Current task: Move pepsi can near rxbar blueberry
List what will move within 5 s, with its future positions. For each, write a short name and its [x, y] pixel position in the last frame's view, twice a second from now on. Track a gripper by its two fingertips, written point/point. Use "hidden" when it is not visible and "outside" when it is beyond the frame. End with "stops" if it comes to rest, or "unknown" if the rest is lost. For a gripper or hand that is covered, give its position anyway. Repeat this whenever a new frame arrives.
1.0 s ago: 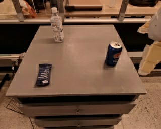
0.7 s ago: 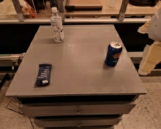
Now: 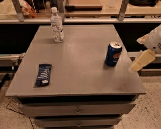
blue Pepsi can: [113, 54] [113, 54] [113, 54] [113, 54] [113, 54] [113, 54] [110, 55] [110, 55] [111, 50] [114, 43] [111, 43]
white robot gripper with yellow fingers: [130, 71]/[138, 41] [125, 65]/[136, 43] [125, 58]/[138, 42] [125, 61]/[134, 44] [120, 62]/[127, 42] [109, 63]/[115, 41] [100, 64]/[107, 44] [100, 60]/[106, 46] [102, 53]/[107, 43] [105, 46]/[110, 36] [102, 47]/[107, 36]

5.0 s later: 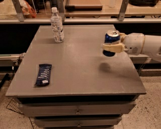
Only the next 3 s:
blue Pepsi can: [111, 43] [97, 51] [83, 58] [72, 62] [64, 64] [59, 66] [56, 67]
white robot gripper with yellow fingers: [102, 47]/[107, 36] [89, 55]/[94, 43] [74, 62]/[79, 50] [62, 66]/[67, 53] [55, 69]/[59, 56] [50, 72]/[54, 57] [47, 76]/[51, 57]

